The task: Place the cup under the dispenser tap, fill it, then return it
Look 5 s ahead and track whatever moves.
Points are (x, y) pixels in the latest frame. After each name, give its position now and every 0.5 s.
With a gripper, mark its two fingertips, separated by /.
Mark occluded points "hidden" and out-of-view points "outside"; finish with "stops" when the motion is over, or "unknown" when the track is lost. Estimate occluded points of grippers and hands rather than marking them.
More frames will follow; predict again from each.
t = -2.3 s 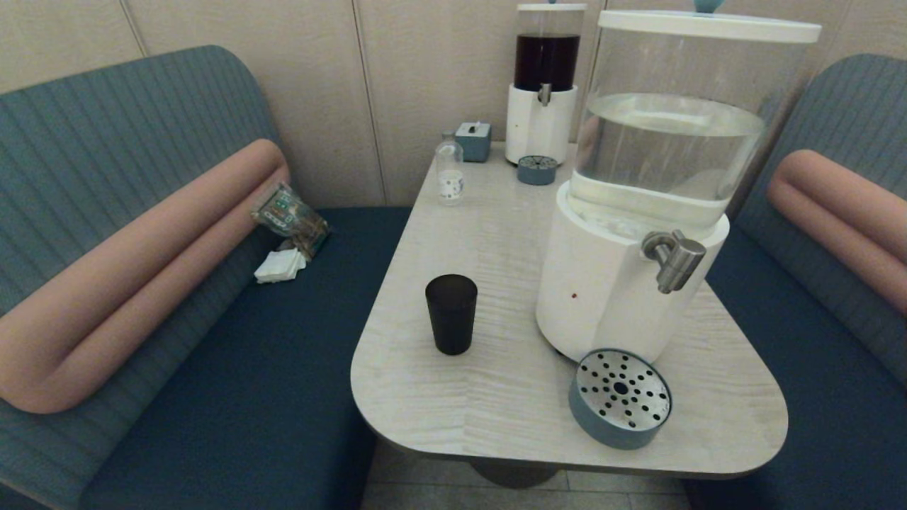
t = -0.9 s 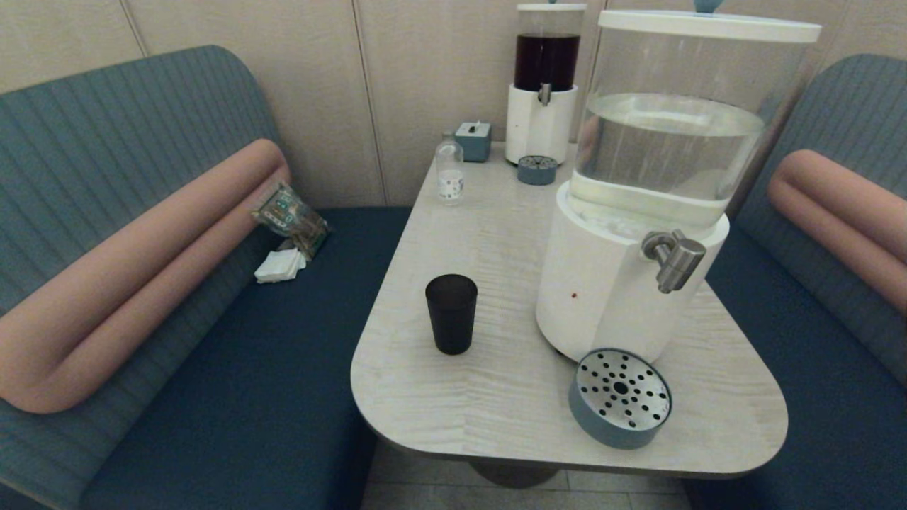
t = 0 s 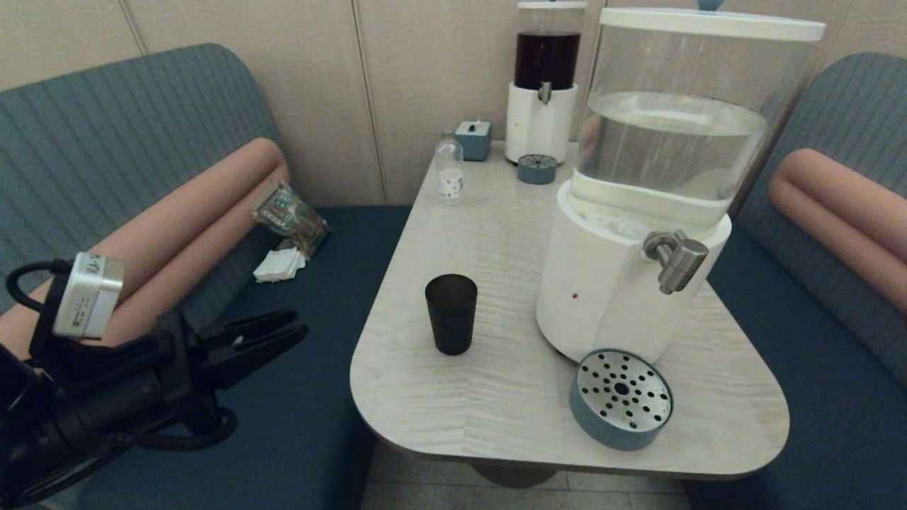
black cup: (452, 313) (452, 313) (452, 313) (452, 313) (452, 313) (452, 313) (451, 305) (451, 296) (479, 301) (508, 306) (553, 321)
robot's left gripper: (292, 309)/(298, 320) (322, 329)/(340, 368) (354, 308)/(374, 347) (390, 304)/(409, 341) (418, 304)/(437, 340) (432, 292)/(452, 329) (438, 278)/(463, 312) (444, 284)/(462, 306) (464, 294)/(480, 314) (503, 290)/(524, 317) (574, 312)/(603, 350)

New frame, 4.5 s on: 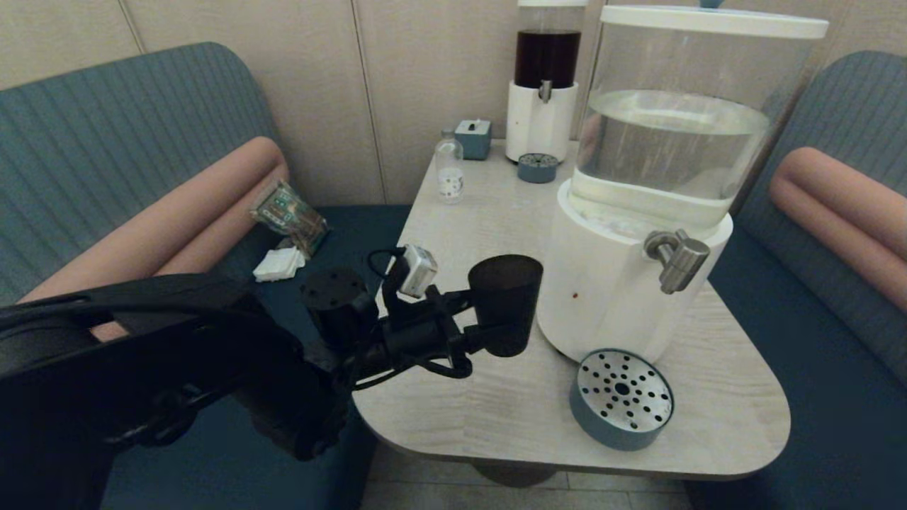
black cup: (505, 305) (550, 320) (596, 335) (611, 338) (618, 342) (622, 345) (629, 349) (637, 351) stops
robot's left gripper: (497, 289)/(517, 314) (573, 311)/(603, 349) (585, 318)/(613, 352) (597, 318)/(623, 349) (598, 326)/(623, 356) (605, 324)/(629, 353) (610, 332)/(634, 361) (612, 341)/(643, 379) (609, 332)/(647, 381) (600, 332)/(644, 386) (566, 331)/(609, 384)

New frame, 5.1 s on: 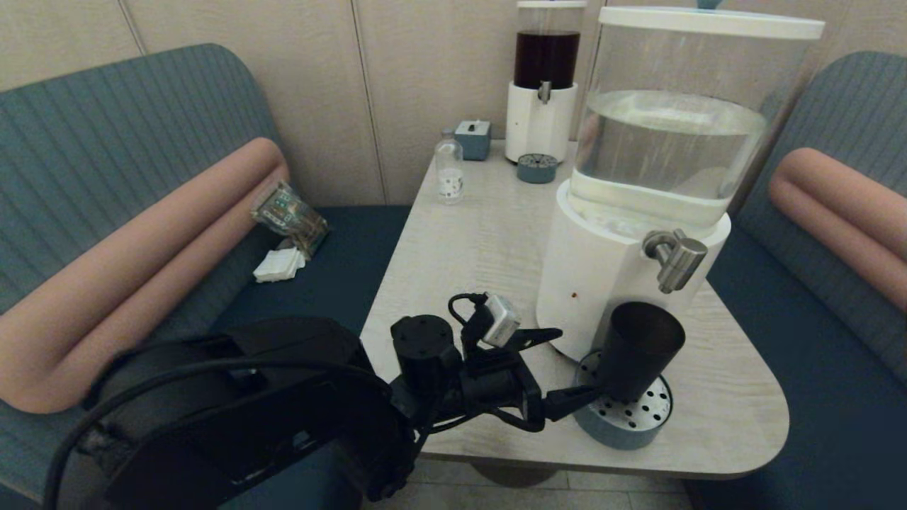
robot's left gripper: (558, 328)/(601, 381) (504, 308)/(528, 335) (385, 274)/(386, 274) (173, 216)/(174, 216) outside outside outside outside outside stops

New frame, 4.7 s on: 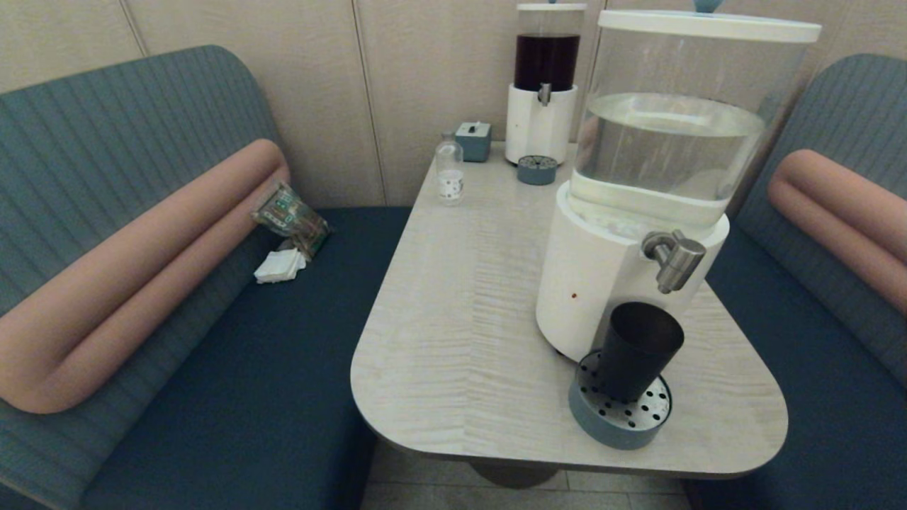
robot's right gripper: outside outside (900, 236)/(902, 236) (771, 260)/(772, 260) (723, 245)/(724, 245) (709, 244)/(711, 244) (696, 242)/(697, 242) (686, 236)/(687, 236) (675, 230)/(676, 230) (665, 236)/(667, 236) (671, 228)/(672, 228)

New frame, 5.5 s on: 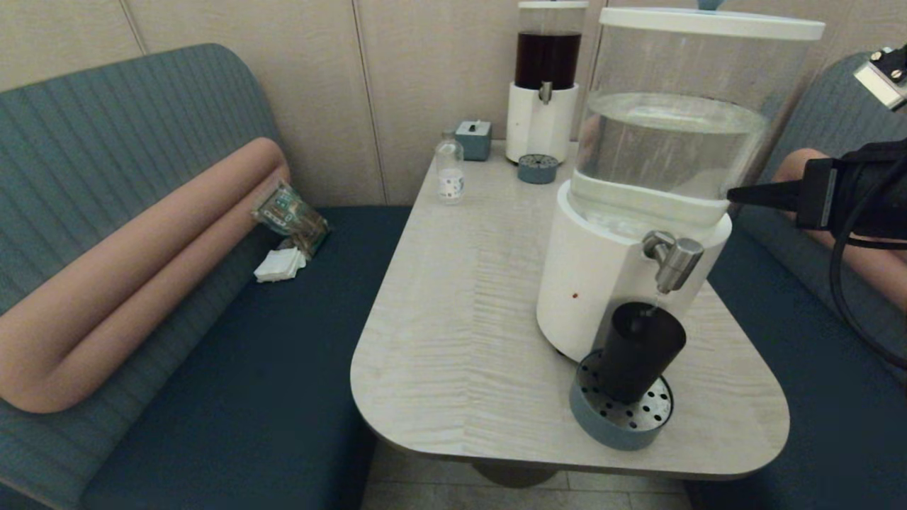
robot's right gripper: (741, 195)/(742, 195) (871, 202)/(873, 202) outside outside outside outside outside outside outside stops

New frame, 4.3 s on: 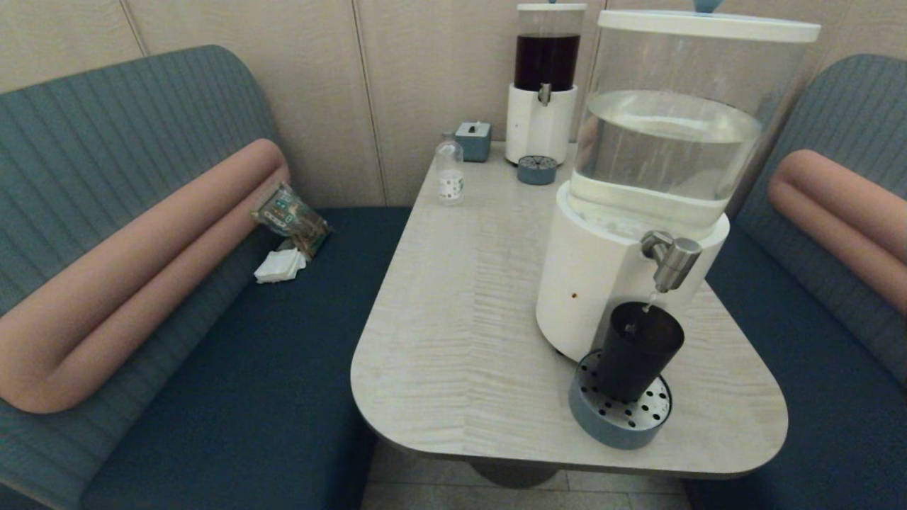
robot's left gripper: outside outside outside (68, 332)/(69, 333) (95, 372)/(96, 374) (402, 187)/(403, 189) (622, 206)/(623, 207) (642, 243)/(644, 244) (635, 226)/(637, 227) (630, 235)/(631, 236) (640, 230)/(641, 231)

